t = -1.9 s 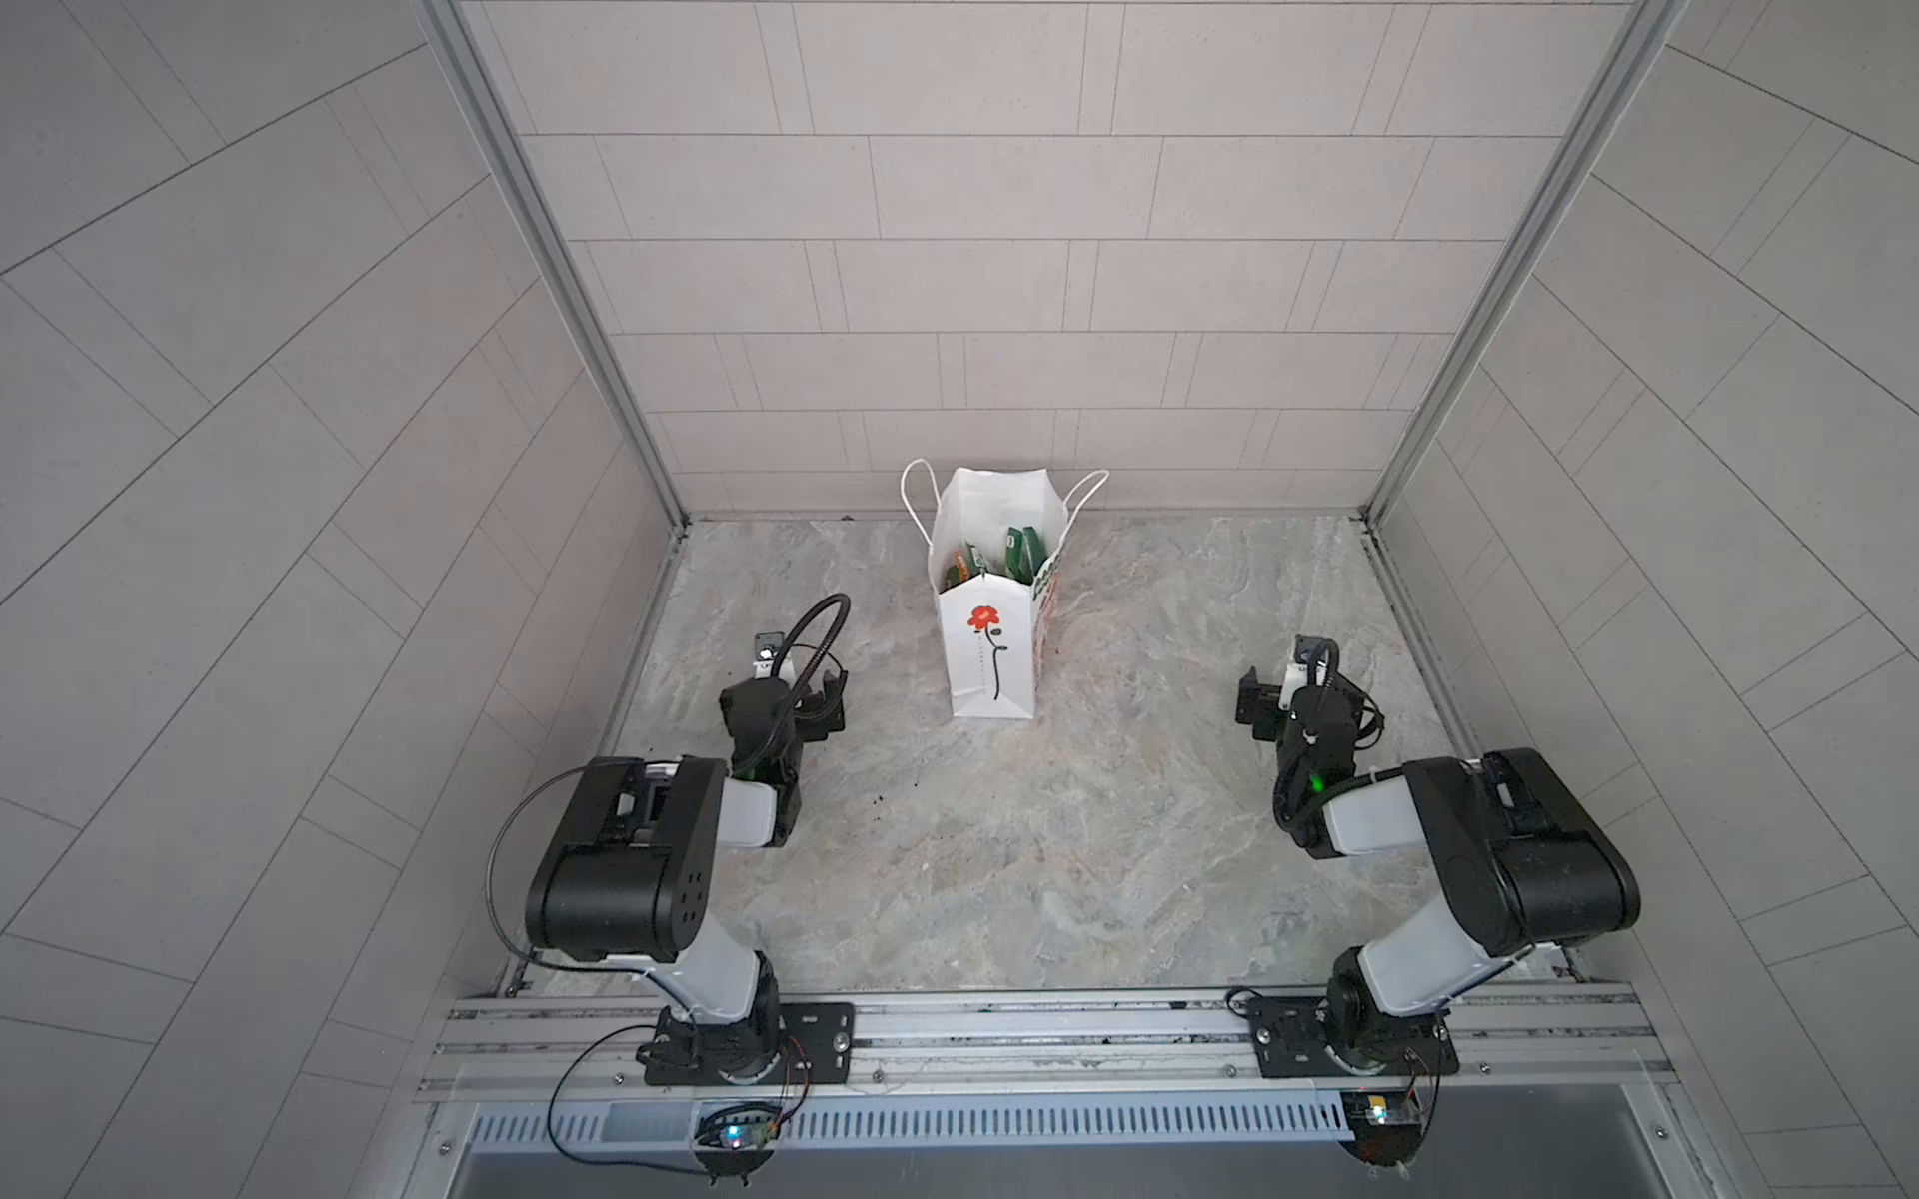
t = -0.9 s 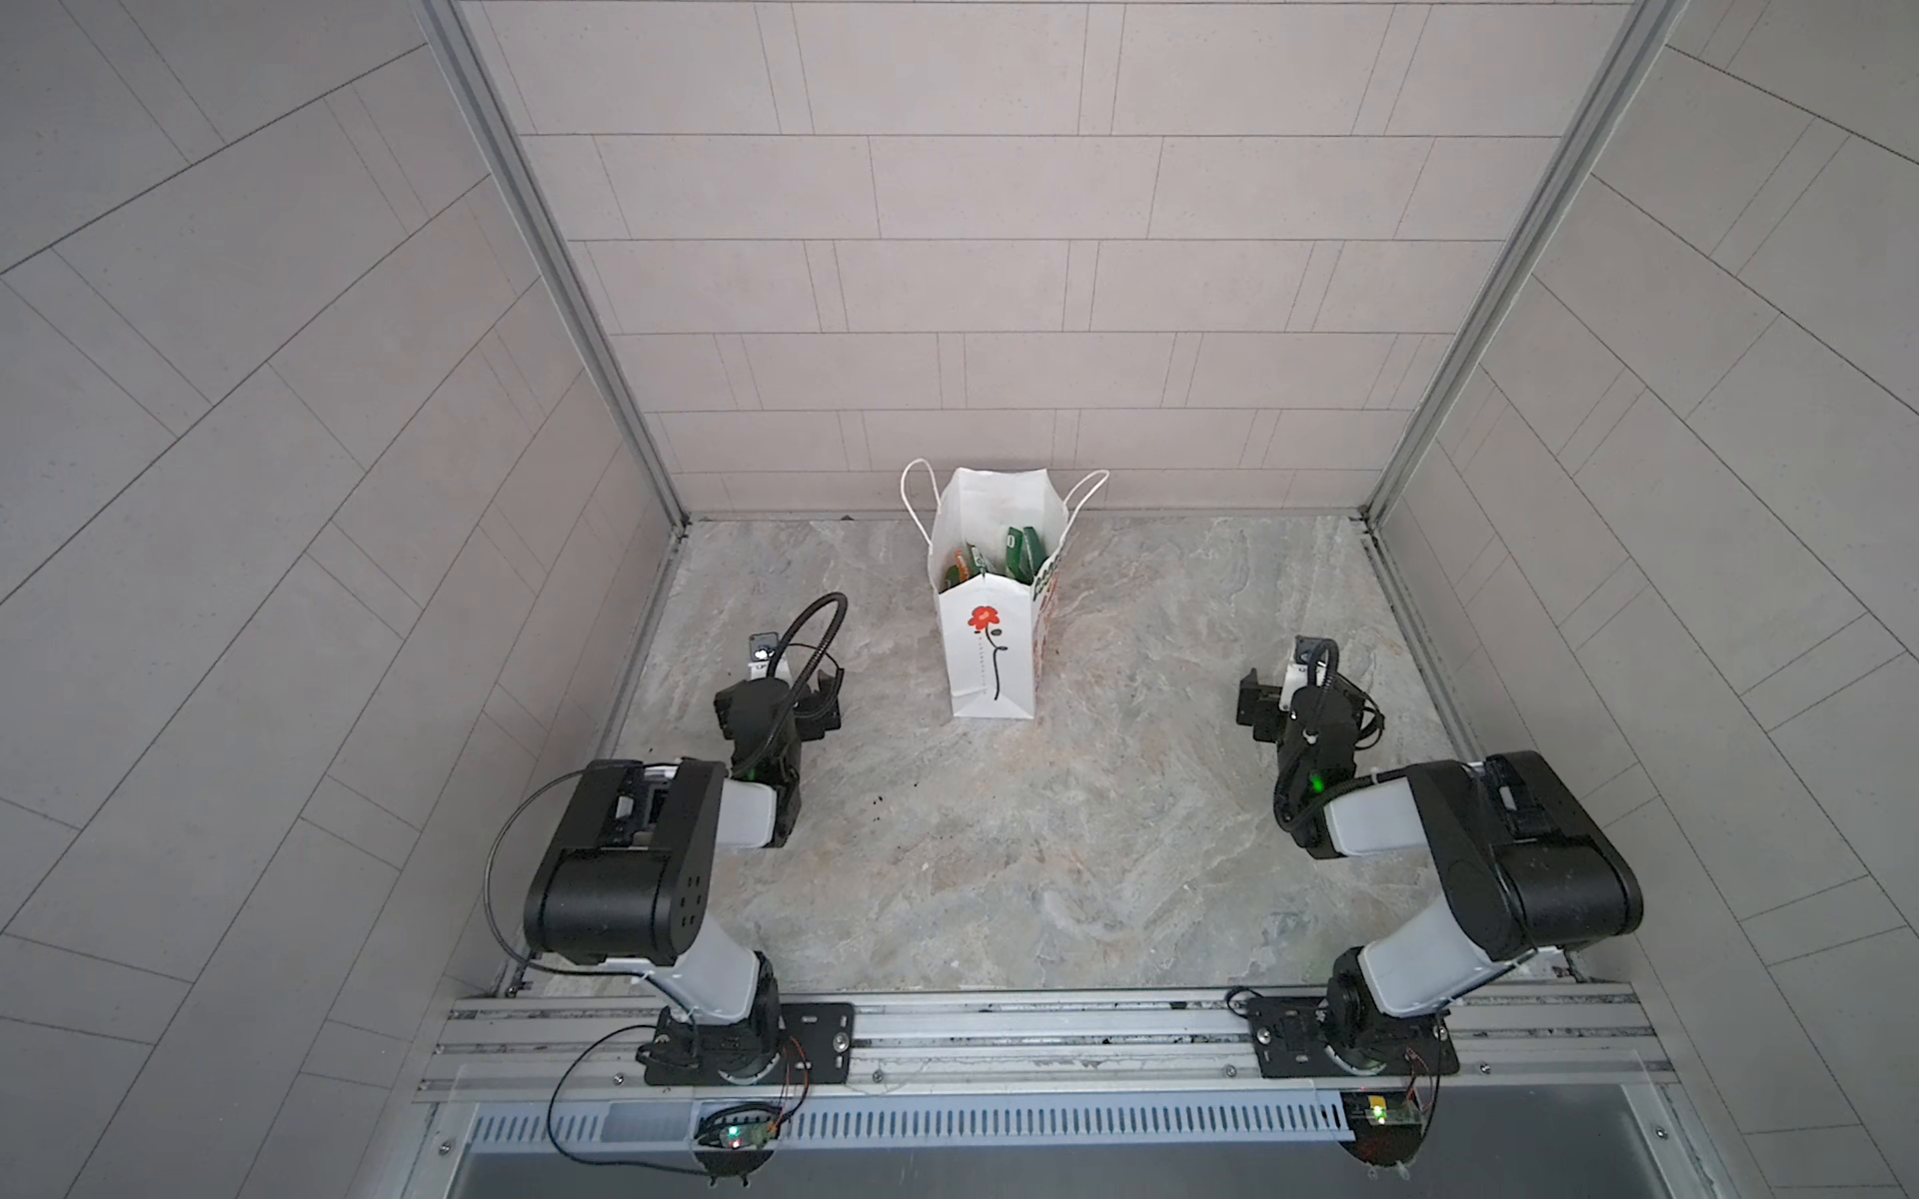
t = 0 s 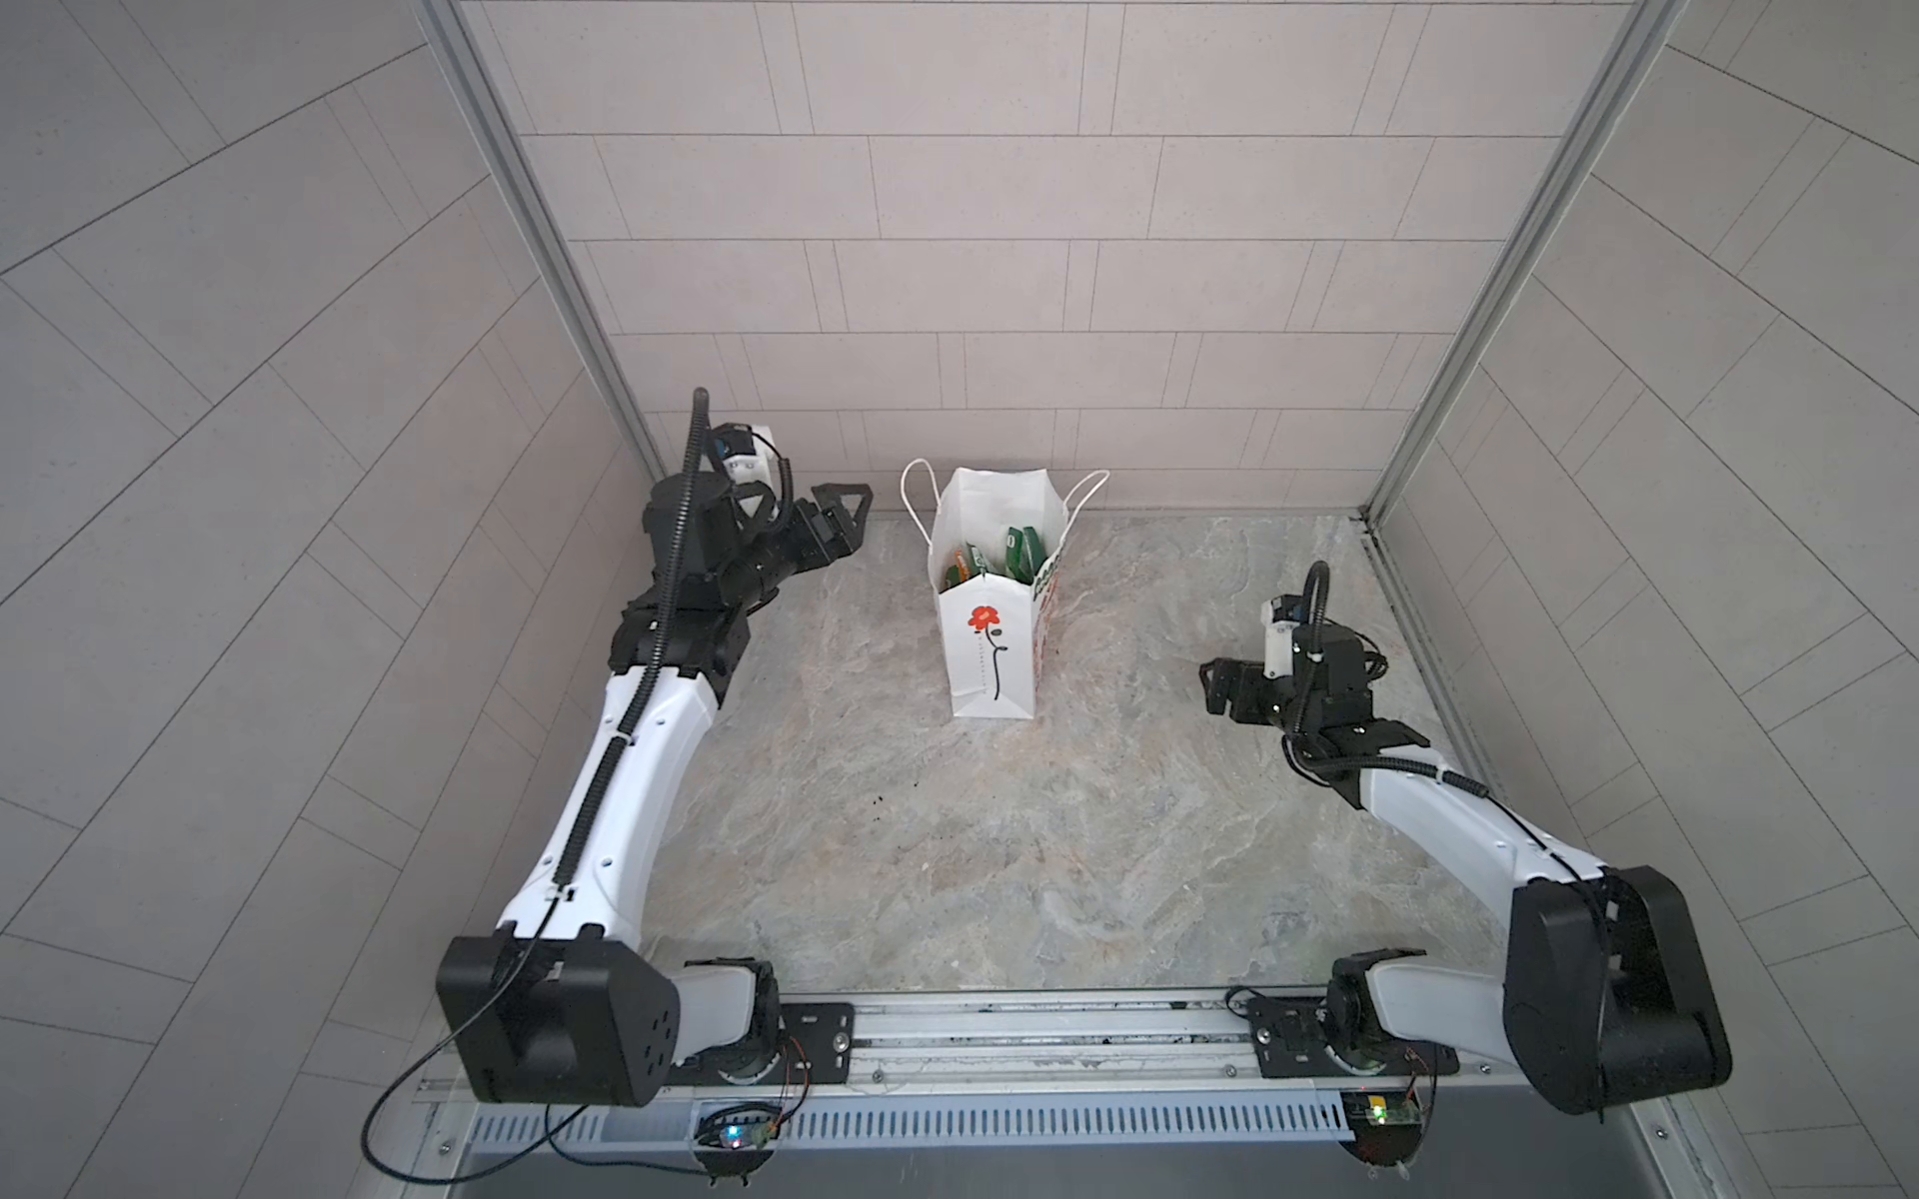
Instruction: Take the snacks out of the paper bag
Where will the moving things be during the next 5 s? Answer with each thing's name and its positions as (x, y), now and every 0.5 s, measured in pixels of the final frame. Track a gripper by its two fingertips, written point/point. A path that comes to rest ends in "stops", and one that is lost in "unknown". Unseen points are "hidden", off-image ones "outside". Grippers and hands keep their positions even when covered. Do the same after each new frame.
white paper bag with red flower: (993, 591) (993, 591) (994, 591) (1002, 591) (985, 596) (997, 614) (1009, 625) (1021, 631) (1052, 668) (1055, 696) (1053, 701)
orange snack packet: (963, 582) (963, 582) (963, 582) (969, 585) (954, 587) (970, 608) (981, 622) (990, 635) (1035, 677) (1059, 705) (1067, 703)
green and yellow snack packet: (1013, 567) (1013, 567) (1014, 567) (1022, 567) (1006, 578) (1018, 599) (1032, 613) (1041, 627) (1068, 671) (1075, 699) (1076, 702)
dark green snack packet: (1031, 561) (1031, 561) (1033, 561) (1040, 564) (1021, 580) (1033, 602) (1047, 616) (1055, 630) (1073, 680) hidden hidden
left gripper: (864, 522)/(867, 489) (915, 497)/(923, 469) (919, 471)/(921, 459) (926, 471)/(926, 465) (952, 471)/(952, 465) (1016, 523)/(1016, 517) (1048, 565)/(1048, 559) (1063, 588)/(1063, 582) (1097, 638)/(1097, 632) (1102, 633)/(1102, 627) (1108, 613)/(1108, 607)
right gripper: (1205, 689)/(1205, 665) (1137, 708)/(1133, 684) (1113, 708)/(1108, 687) (1076, 689)/(1073, 668) (1015, 684)/(1009, 663) (1015, 725)/(1008, 702) (1076, 762)/(1073, 738) (1178, 757)/(1178, 733) (1196, 704)/(1193, 677) (1144, 782)/(1123, 745) (1124, 790)/(1095, 749)

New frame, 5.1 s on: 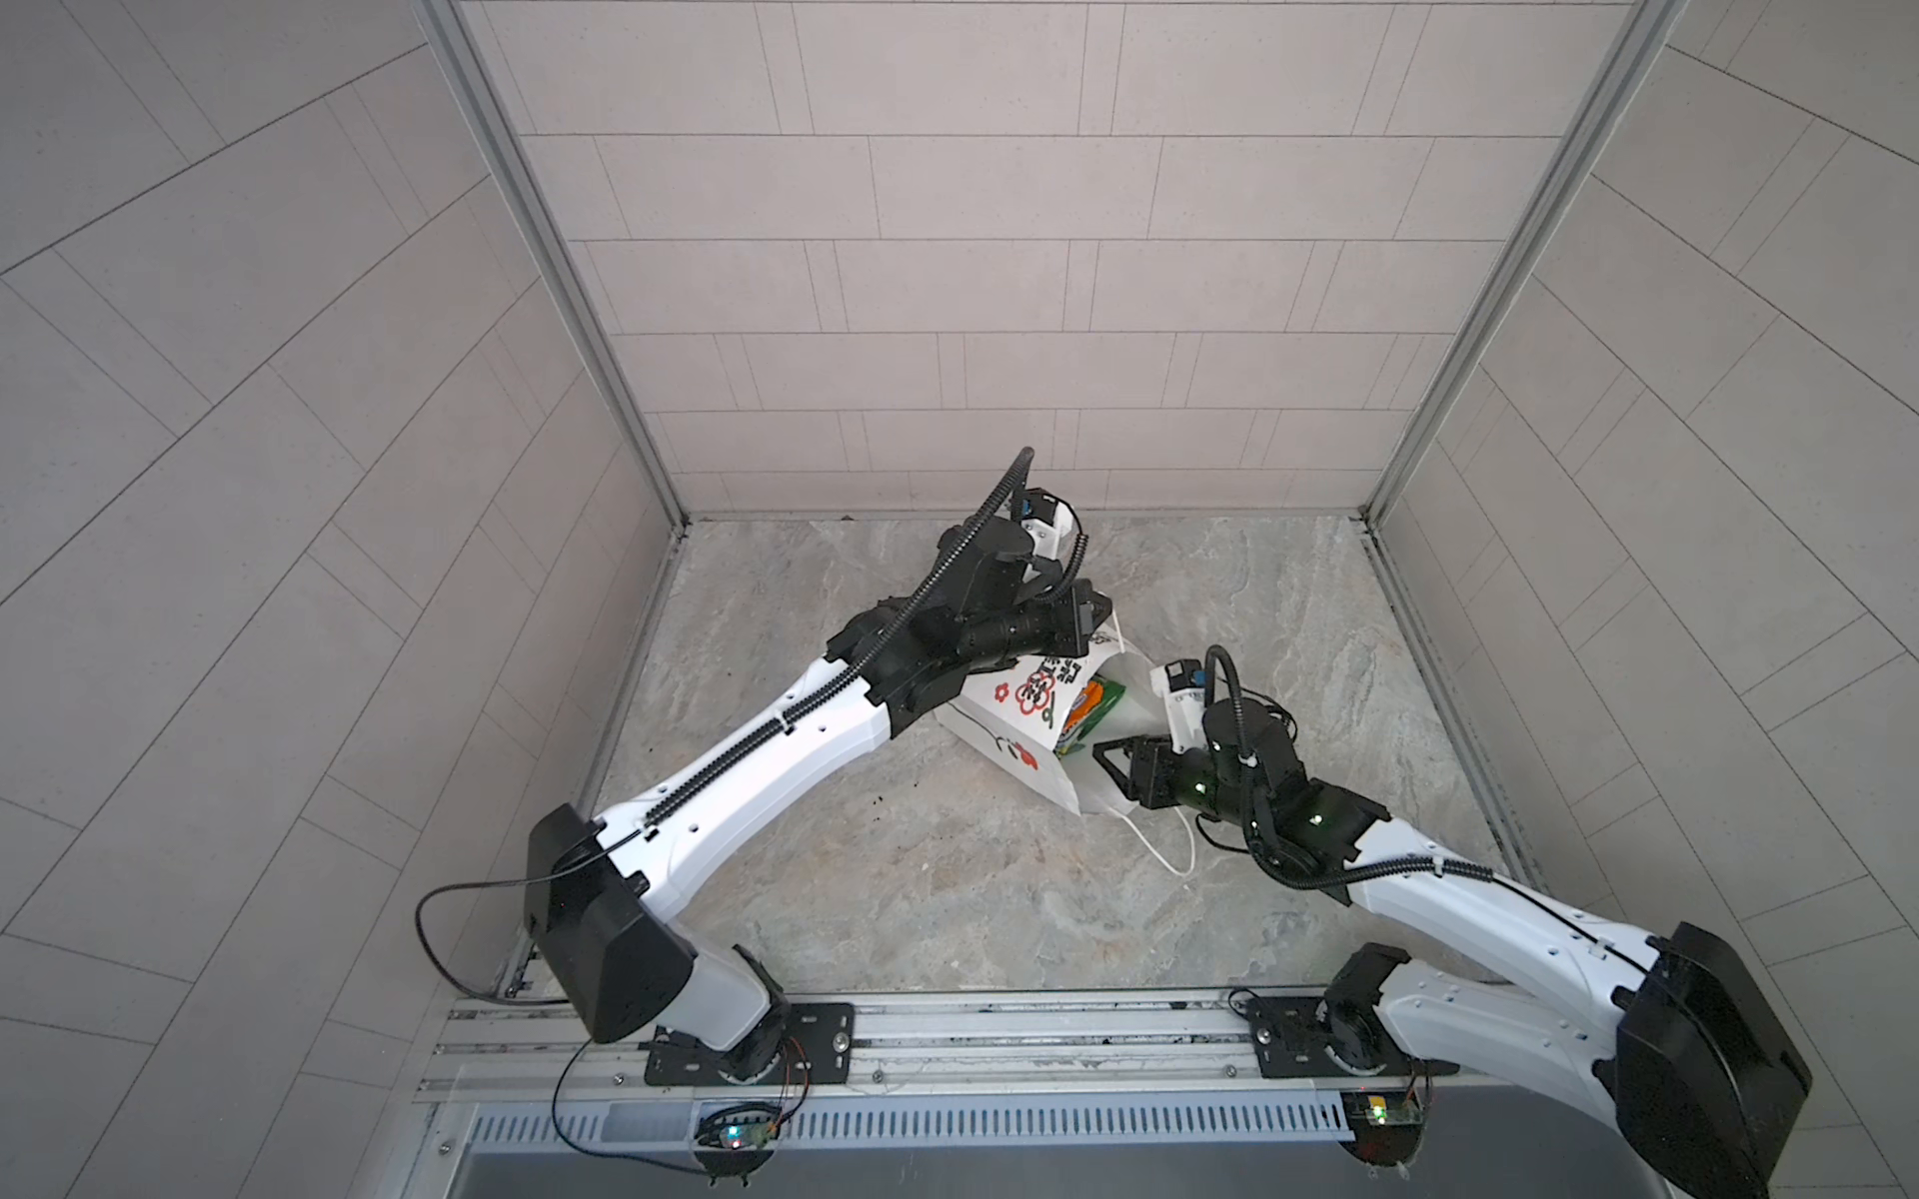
orange snack packet: (1068, 701) (1068, 701) (1070, 699) hidden hidden hidden (1085, 698) (1093, 702) (1116, 699) (1157, 686) (1240, 663)
right gripper: (1121, 788)/(1091, 746) (1088, 782)/(1059, 746) (1084, 756)/(1068, 723) (1080, 727)/(1084, 694) (1079, 711)/(1094, 680) (1082, 705)/(1094, 682) (1089, 698)/(1094, 685) (1095, 693)/(1098, 684) (1118, 679)/(1121, 670) (1167, 662)/(1169, 653) (1249, 638)/(1253, 629)

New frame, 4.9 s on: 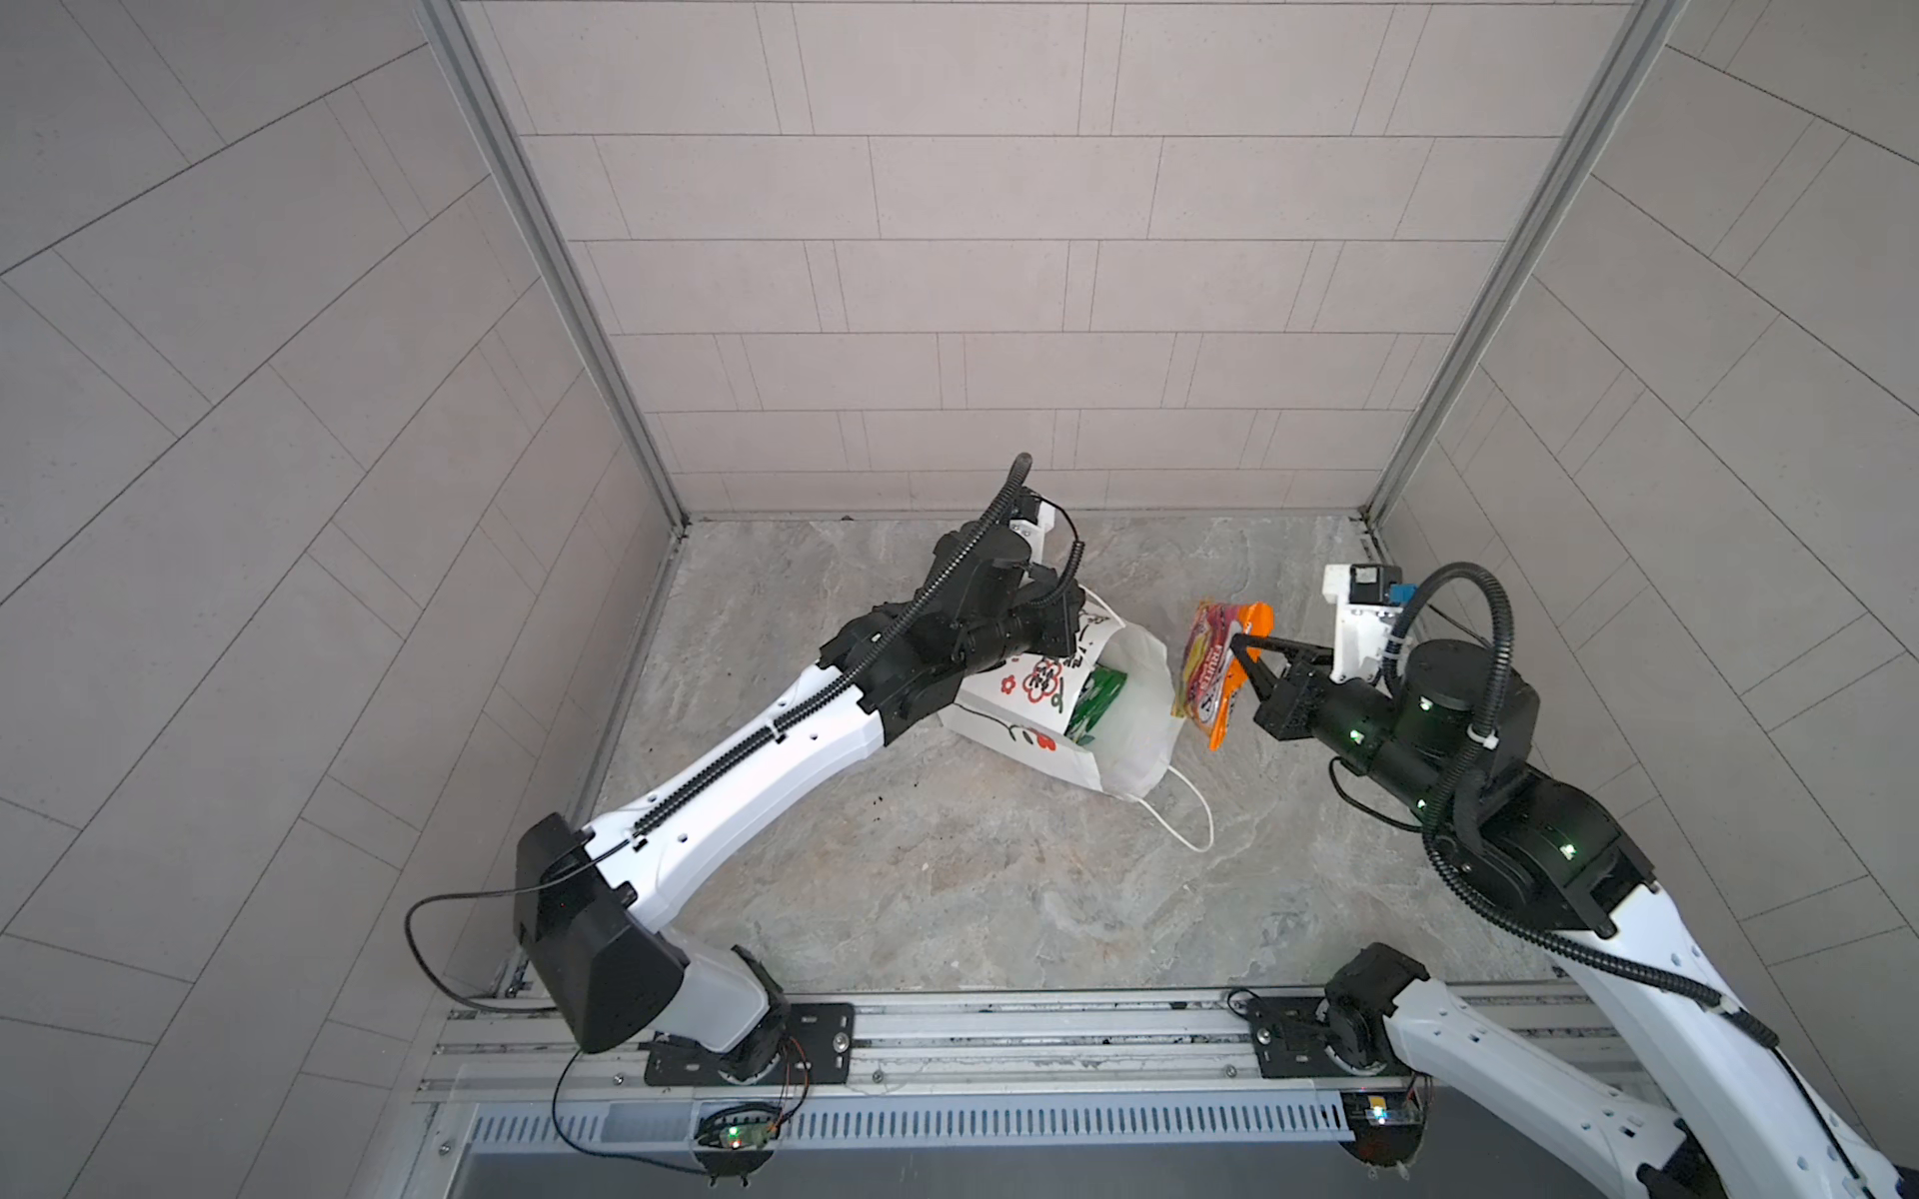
orange snack packet: (1220, 668) (1295, 647) (1230, 601) (1193, 582) (1193, 602) (1200, 611) stops
right gripper: (1232, 644)/(1235, 635) (1295, 620)/(1301, 611) (1241, 576)/(1245, 567) (1220, 560)/(1223, 551) (1235, 585)/(1238, 576) (1242, 597)/(1245, 588) (1255, 602)/(1254, 583) (1257, 664)/(1243, 629) (1196, 748)/(1173, 711) (1128, 792)/(1100, 756) (1113, 780)/(1083, 746)

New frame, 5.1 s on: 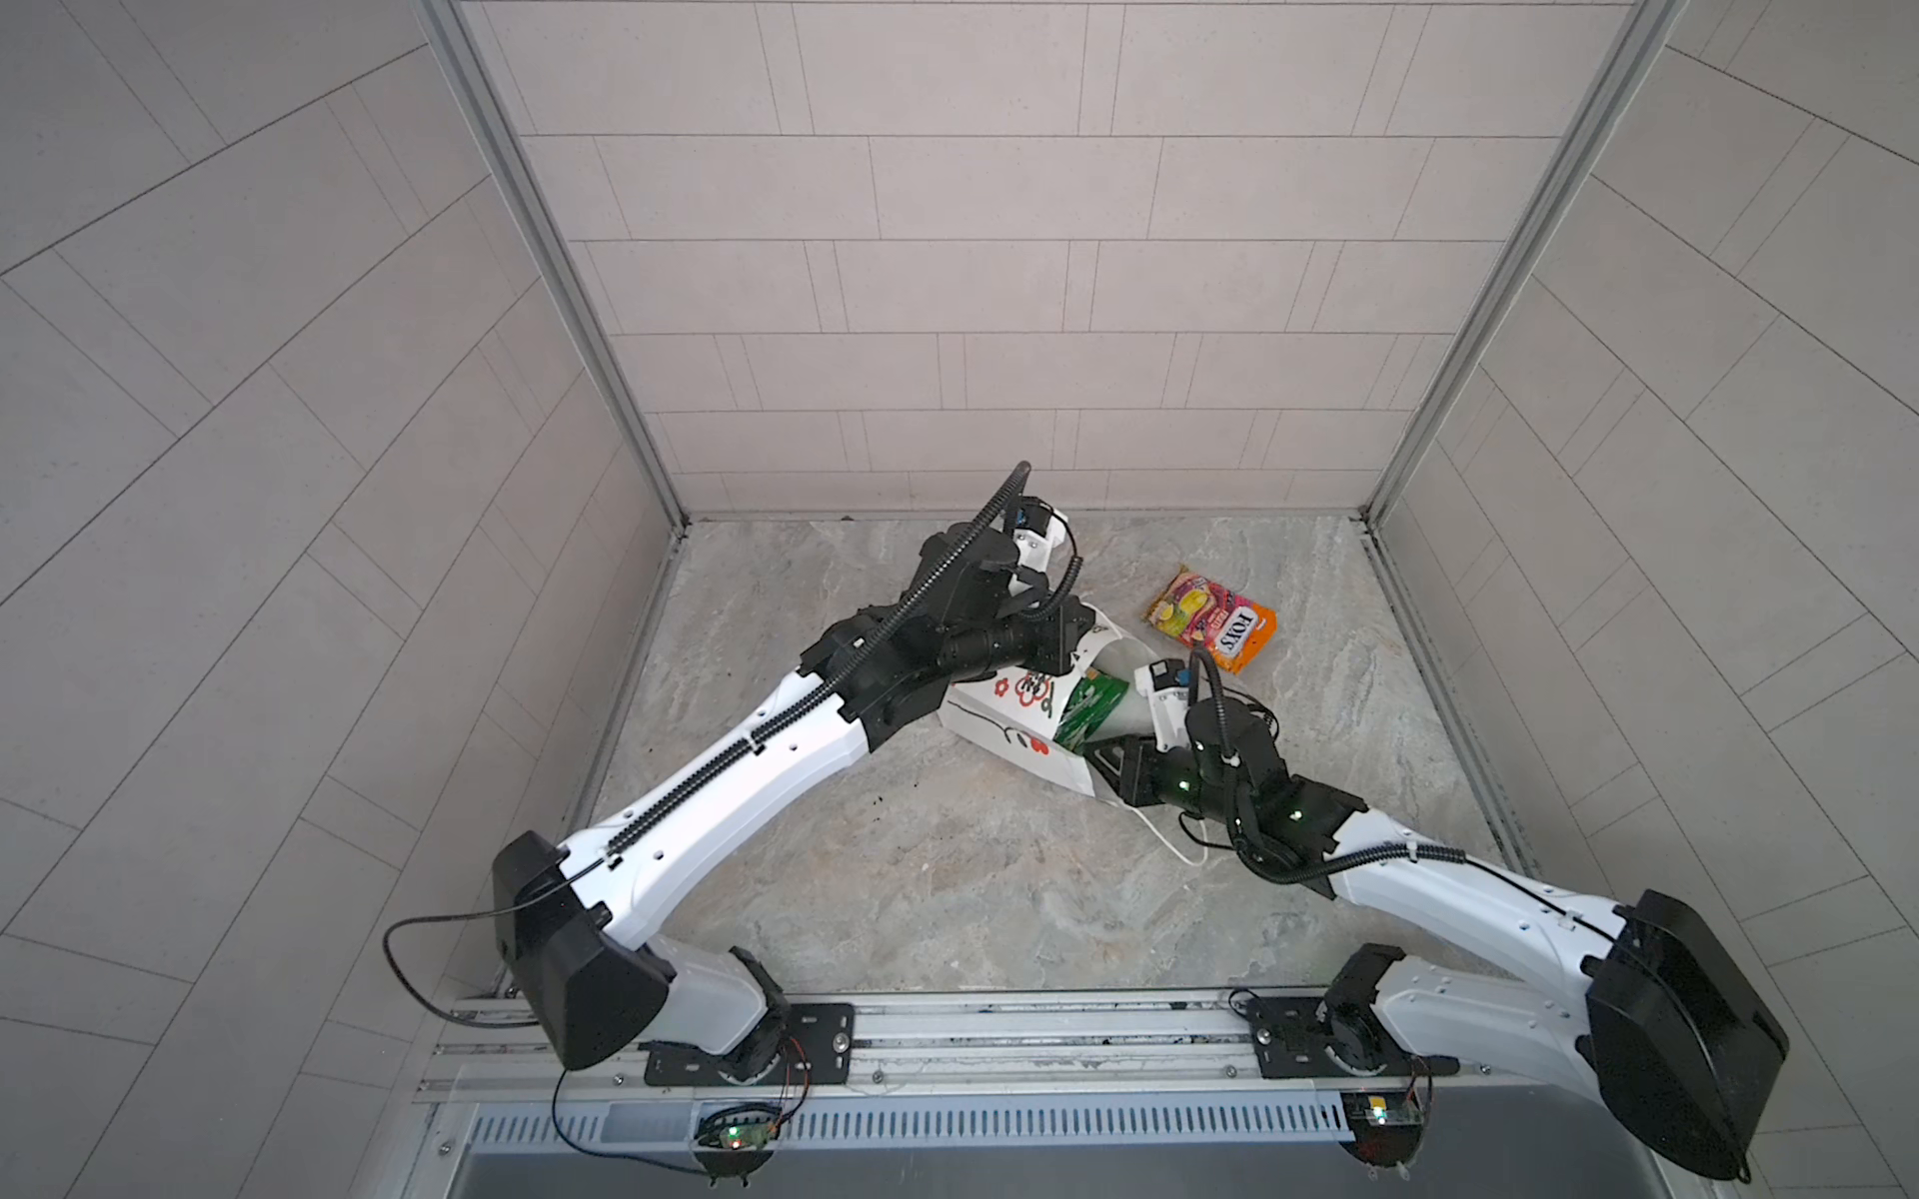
green and yellow snack packet: (1083, 698) (1083, 700) (1083, 701) (1083, 701) (1083, 700) (1081, 697) (1079, 694) (1079, 689) (1100, 704) (1148, 710) (1242, 704)
right gripper: (1109, 779)/(1079, 746) (1099, 765)/(1078, 734) (1089, 750)/(1076, 720) (1088, 743)/(1079, 711) (1083, 734)/(1078, 701) (1076, 721)/(1075, 695) (1076, 707)/(1079, 694) (1088, 698)/(1091, 689) (1112, 707)/(1116, 698) (1154, 695)/(1157, 686) (1244, 685)/(1247, 676)

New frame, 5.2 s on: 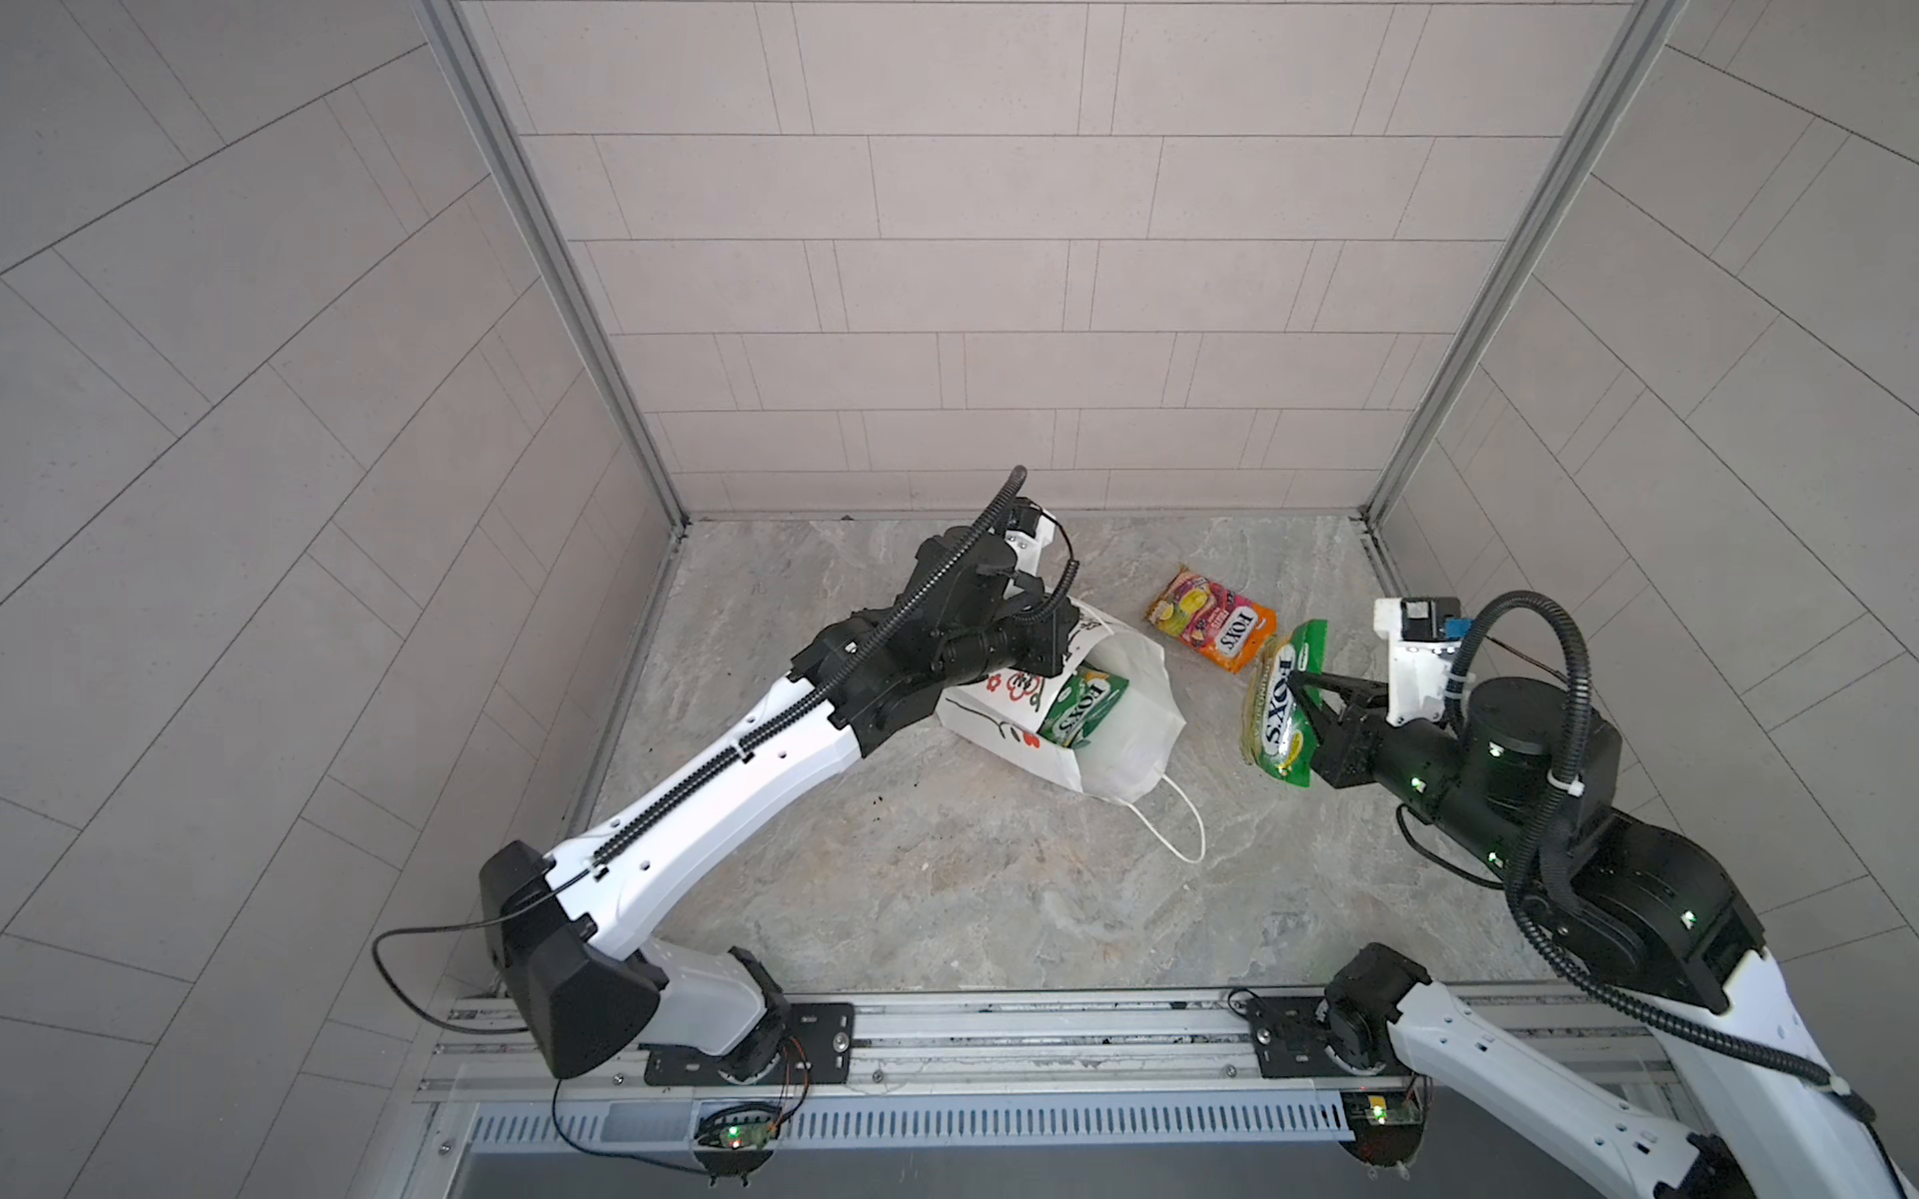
green and yellow snack packet: (1286, 701) (1297, 698) (1266, 684) (1204, 652) (1192, 651) (1204, 695) (1207, 716) stops
right gripper: (1286, 680)/(1289, 671) (1301, 678)/(1305, 669) (1266, 662)/(1271, 653) (1211, 635)/(1214, 626) (1193, 640)/(1196, 631) (1224, 689)/(1227, 680) (1231, 710)/(1234, 700) (1237, 711)/(1237, 693) (1240, 722)/(1224, 686) (1203, 759)/(1172, 714) (1135, 798)/(1100, 761)

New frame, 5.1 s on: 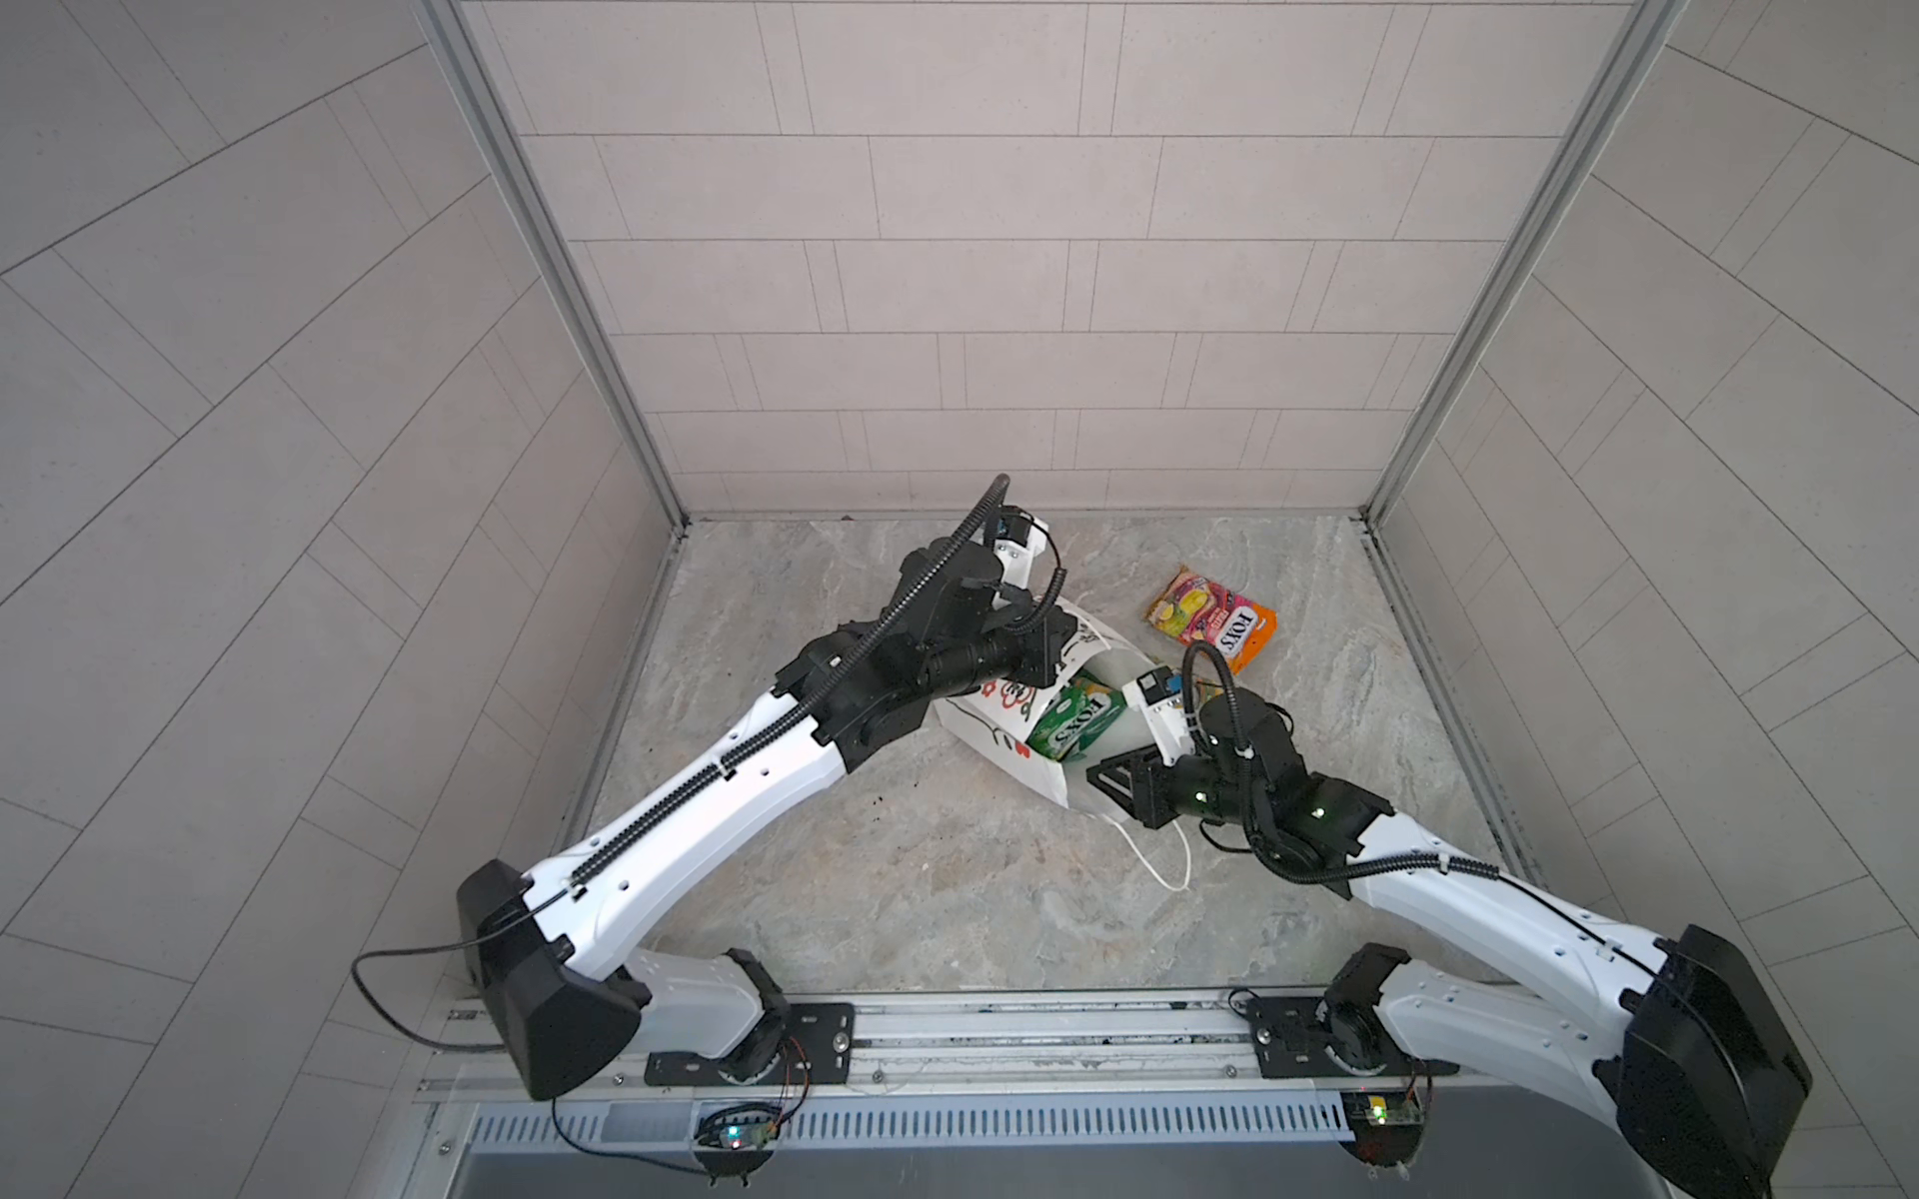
right gripper: (1121, 806)/(1085, 770) (1097, 775)/(1069, 739) (1082, 755)/(1066, 721) (1071, 736)/(1063, 703) (1064, 723)/(1059, 690) (1052, 718)/(1051, 685) (1041, 709)/(1045, 682) (1036, 699)/(1040, 684) (1046, 695)/(1049, 686) (1067, 695)/(1071, 686) (1085, 695)/(1088, 686)

